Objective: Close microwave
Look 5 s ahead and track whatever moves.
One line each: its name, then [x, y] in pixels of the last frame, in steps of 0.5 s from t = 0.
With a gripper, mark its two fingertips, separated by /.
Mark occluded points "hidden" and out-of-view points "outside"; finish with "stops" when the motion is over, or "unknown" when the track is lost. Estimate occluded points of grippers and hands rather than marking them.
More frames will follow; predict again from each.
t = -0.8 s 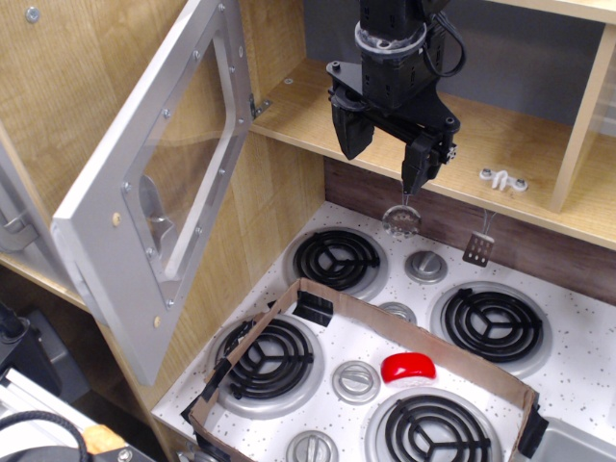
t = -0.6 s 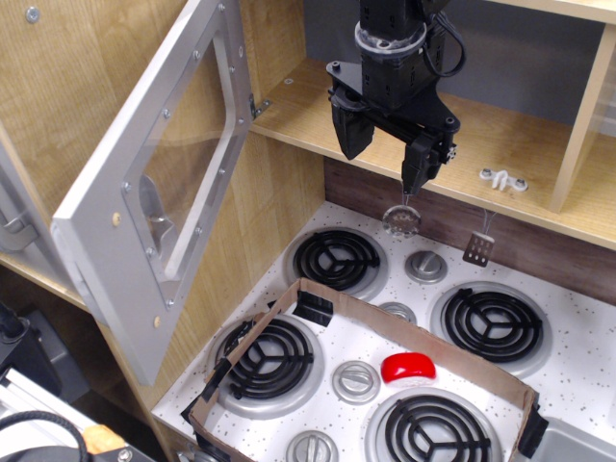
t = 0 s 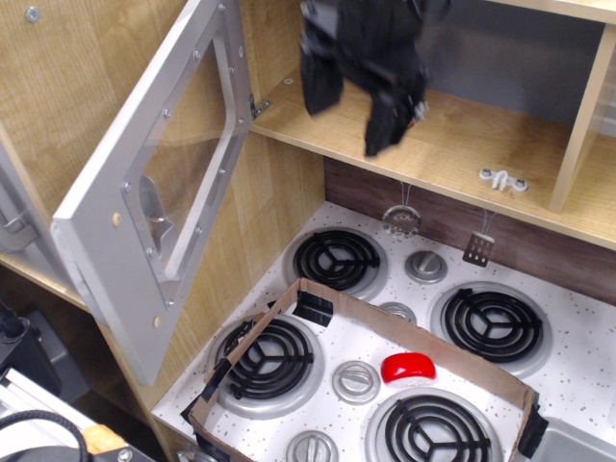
grey microwave door: [173, 171] [173, 171] [173, 171] [173, 171] [176, 172] [190, 174] [264, 167] [355, 141] [393, 119] [407, 105] [412, 99]
black robot gripper: [319, 112]/[376, 152] [231, 32]/[281, 88] [136, 47]/[178, 112] [40, 62]/[75, 137] [29, 84]/[64, 152] [56, 105]/[95, 164] [161, 112]/[209, 161] [283, 104]/[340, 147] [342, 73]/[403, 112] [365, 43]/[427, 81] [366, 36]/[430, 77]

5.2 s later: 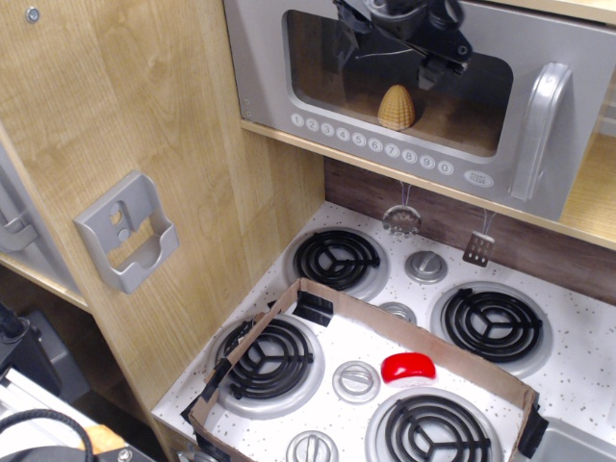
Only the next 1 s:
black robot gripper: [361, 42]/[425, 88] [373, 51]/[438, 92] [372, 52]/[437, 92]

